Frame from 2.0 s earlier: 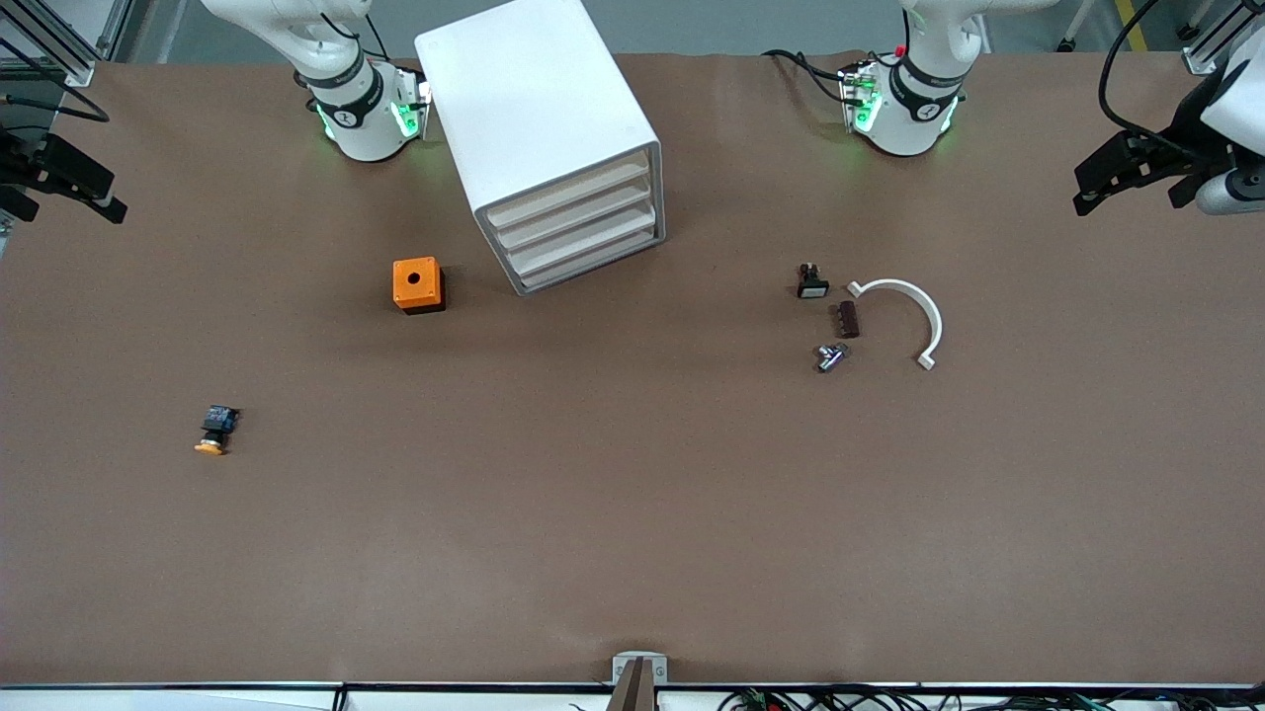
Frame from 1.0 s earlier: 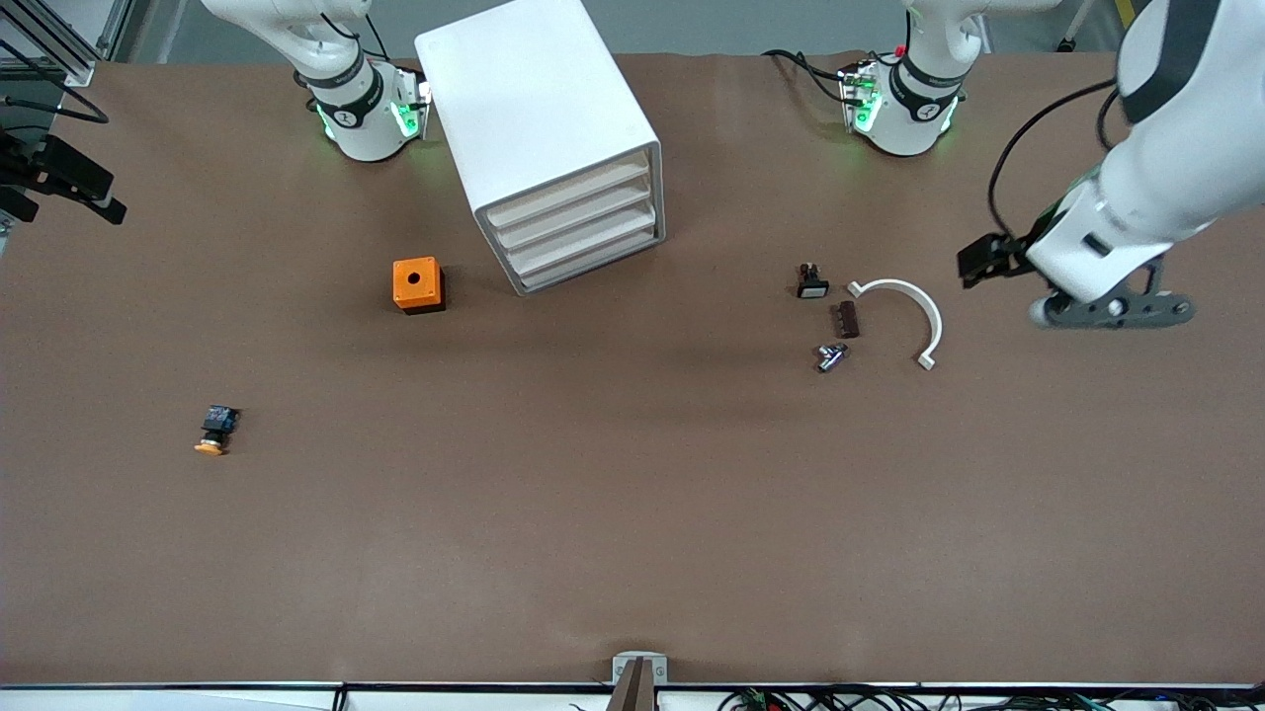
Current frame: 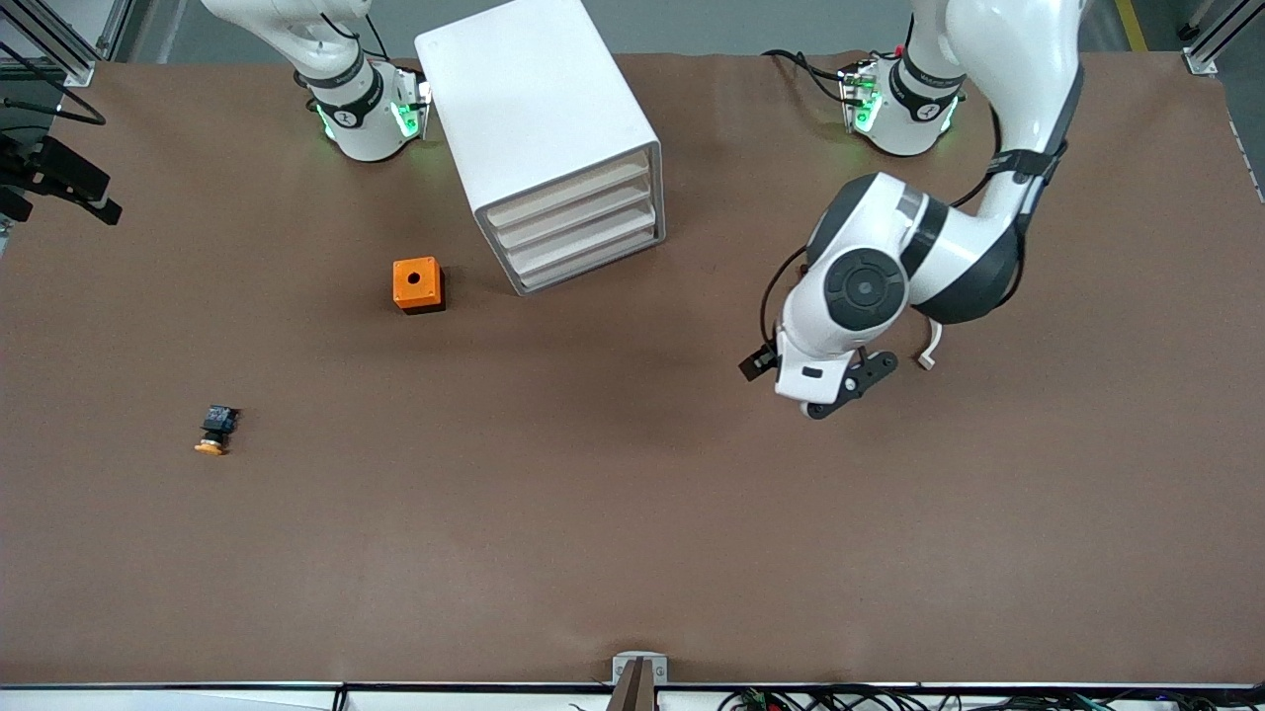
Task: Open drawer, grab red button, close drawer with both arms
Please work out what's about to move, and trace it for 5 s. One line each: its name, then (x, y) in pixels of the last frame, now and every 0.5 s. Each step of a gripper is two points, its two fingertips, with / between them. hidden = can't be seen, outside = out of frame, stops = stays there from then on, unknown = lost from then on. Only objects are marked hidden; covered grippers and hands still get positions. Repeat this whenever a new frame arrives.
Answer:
white drawer: (542, 128) (542, 128) (542, 128) (542, 128) (542, 128) (542, 128) (542, 128) (565, 177) (582, 212) (586, 225) (587, 229)
red push button: hidden hidden hidden hidden hidden hidden hidden (611, 225) (615, 238) (620, 250) (621, 255)
robot's left gripper: (760, 363)/(809, 329) (710, 348)/(737, 297) (679, 314)/(684, 259) (653, 295)/(646, 245) (613, 250)/(602, 216) (593, 221)/(584, 194) (589, 204)/(587, 199) (611, 240)/(610, 236) (626, 270)/(625, 266) (631, 287)/(628, 279) (649, 323)/(638, 287)
robot's right gripper: (31, 215)/(115, 218) (31, 215)/(115, 218) (32, 214)/(115, 218) (32, 214)/(115, 217) (32, 214)/(115, 217) (31, 214)/(115, 217) (26, 215)/(109, 218) (34, 230)/(116, 234) (60, 278)/(138, 283) (63, 312)/(146, 319) (239, 275)/(299, 310)

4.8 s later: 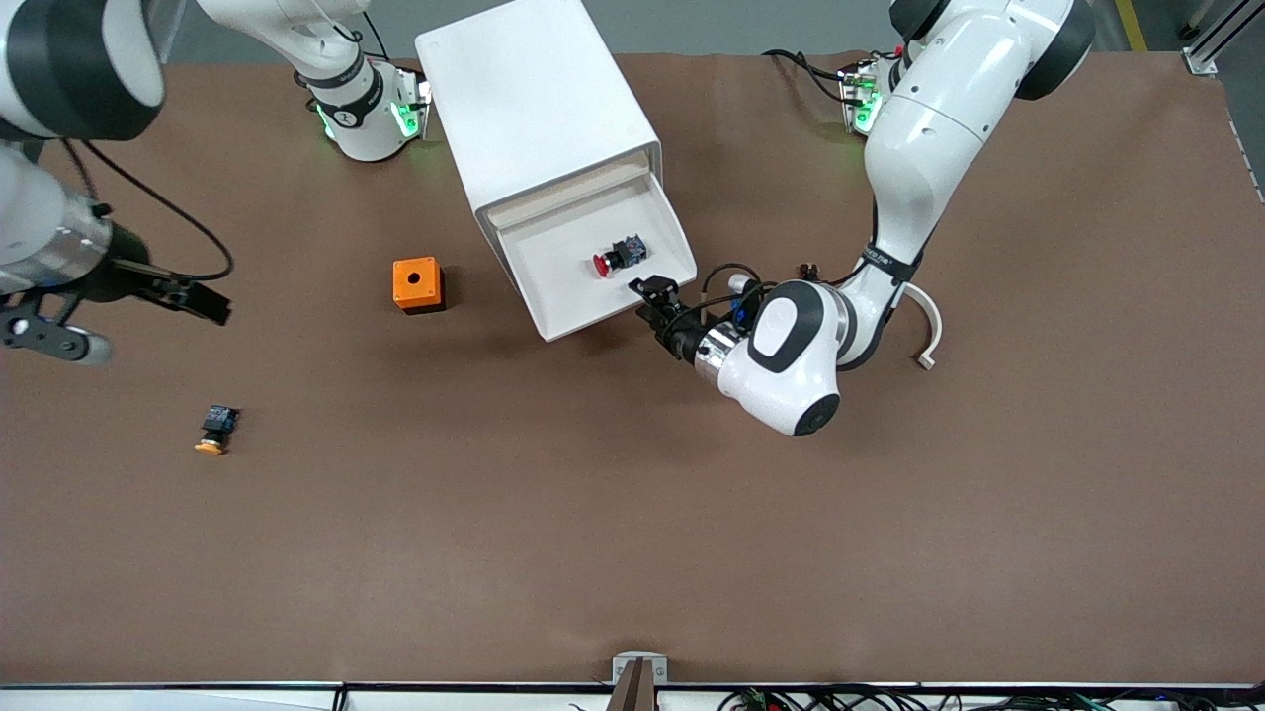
red push button: (621, 255) (621, 255) (621, 255) (621, 255) (621, 255) (621, 255) (621, 255) (621, 255) (623, 259) (603, 265) (460, 338)
robot's left gripper: (639, 305)/(632, 282) (683, 350)/(669, 302) (743, 384)/(724, 328) (796, 396)/(784, 331) (816, 403)/(822, 335) (805, 397)/(835, 338) (777, 383)/(825, 340) (755, 376)/(806, 337) (740, 388)/(789, 352) (694, 389)/(746, 362) (657, 369)/(707, 345)
robot's right gripper: (152, 293)/(223, 317) (354, 248)/(406, 291) (493, 238)/(532, 284) (567, 230)/(602, 275) (594, 225)/(627, 269) (604, 223)/(636, 267) (607, 230)/(638, 273) (614, 232)/(643, 271) (622, 245)/(636, 264) (589, 256)/(606, 276) (458, 319)/(482, 333)

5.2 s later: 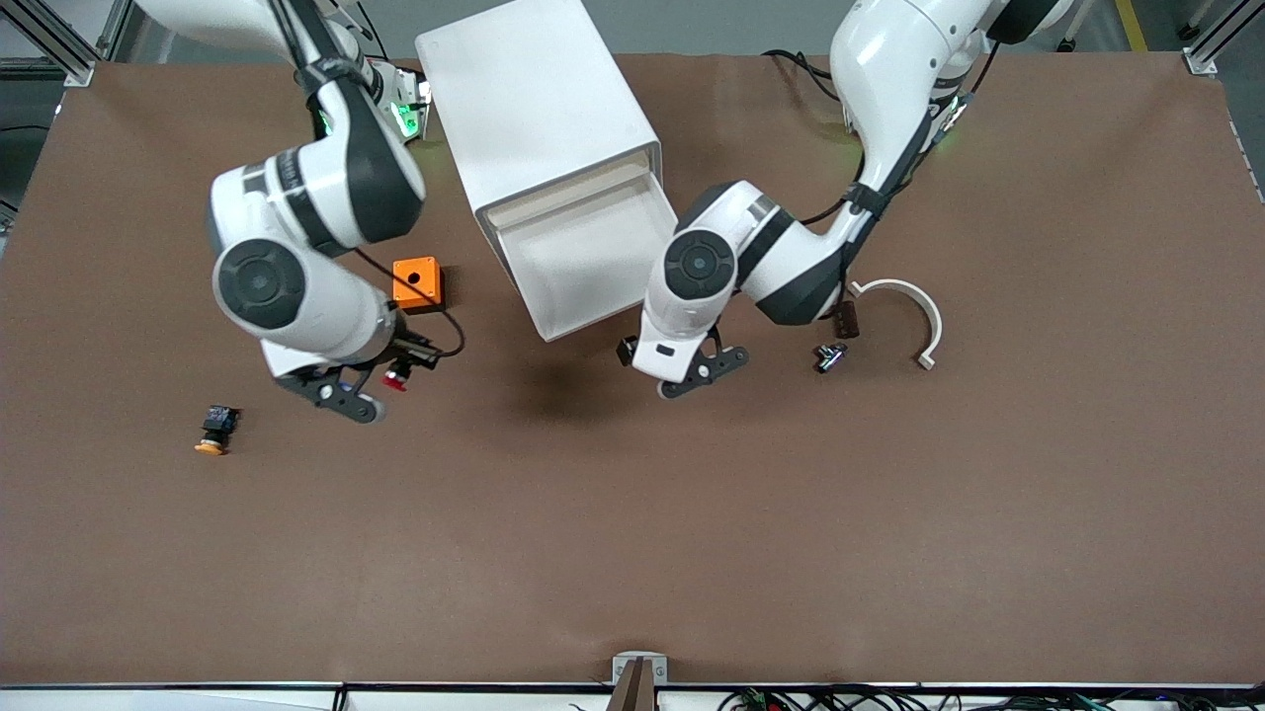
white drawer: (587, 229) (581, 219) (555, 168) (549, 148) (542, 128) stops
red push button: (399, 369) (340, 415) (293, 429) (286, 433) stops
robot's left gripper: (639, 355)/(689, 330) (603, 316)/(653, 294) (577, 276)/(625, 254) (563, 247)/(609, 224) (582, 281)/(626, 252) (673, 365)/(716, 324) (763, 373)/(815, 334) (852, 367)/(911, 332) (936, 347)/(1004, 317) (980, 321)/(1054, 294) (1042, 304)/(1121, 281)
robot's right gripper: (399, 344)/(424, 355) (335, 395)/(360, 400) (284, 413)/(308, 415) (267, 422)/(290, 424) (270, 424)/(292, 425) (262, 421)/(284, 422) (263, 418)/(286, 419) (246, 417)/(289, 419) (214, 404)/(270, 406) (142, 333)/(211, 335) (121, 310)/(196, 311)

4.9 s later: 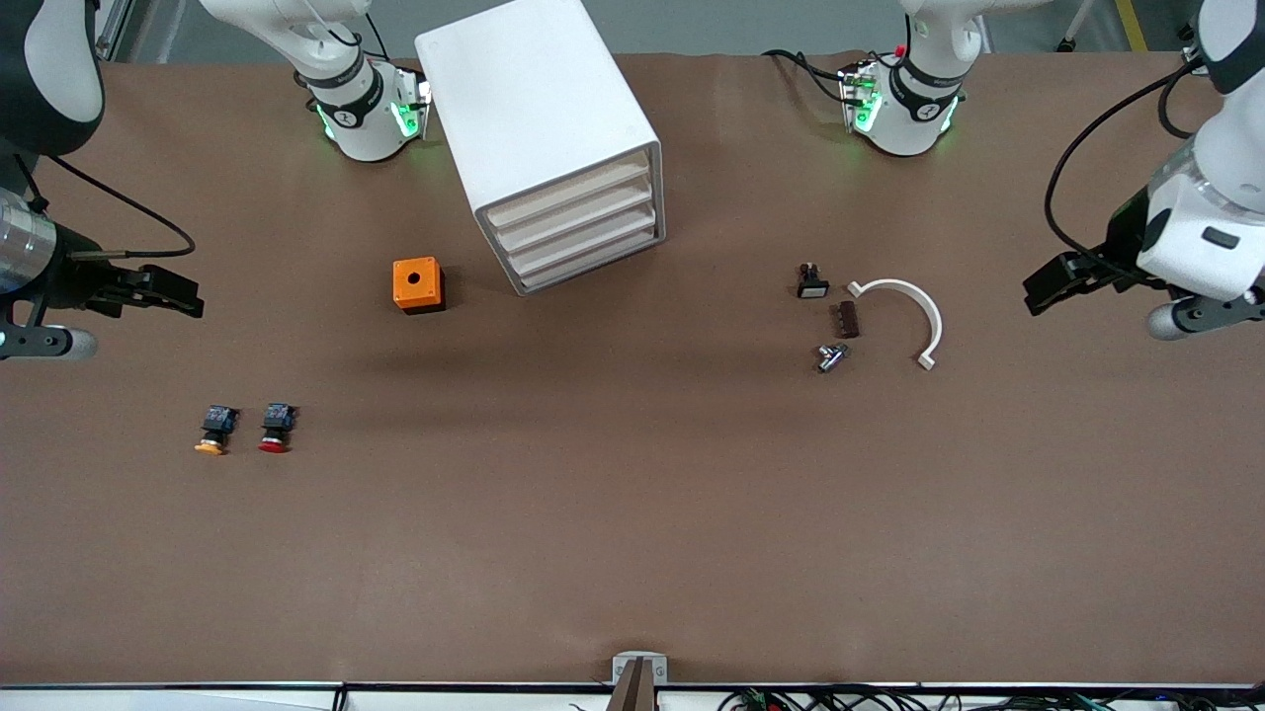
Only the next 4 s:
robot's left gripper: (1034, 307)/(1112, 284) (1062, 294)/(1144, 275) (1080, 276)/(1167, 262) (1061, 230)/(1151, 219) (1063, 208)/(1151, 198) (1064, 212)/(1152, 203) (1066, 209)/(1155, 202) (1074, 207)/(1163, 201) (1082, 207)/(1172, 201)
robot's right gripper: (122, 310)/(197, 310) (121, 311)/(194, 313) (72, 307)/(154, 310) (60, 289)/(143, 294) (43, 254)/(128, 260) (66, 242)/(150, 244) (74, 233)/(153, 236) (69, 230)/(149, 228) (58, 234)/(140, 232)

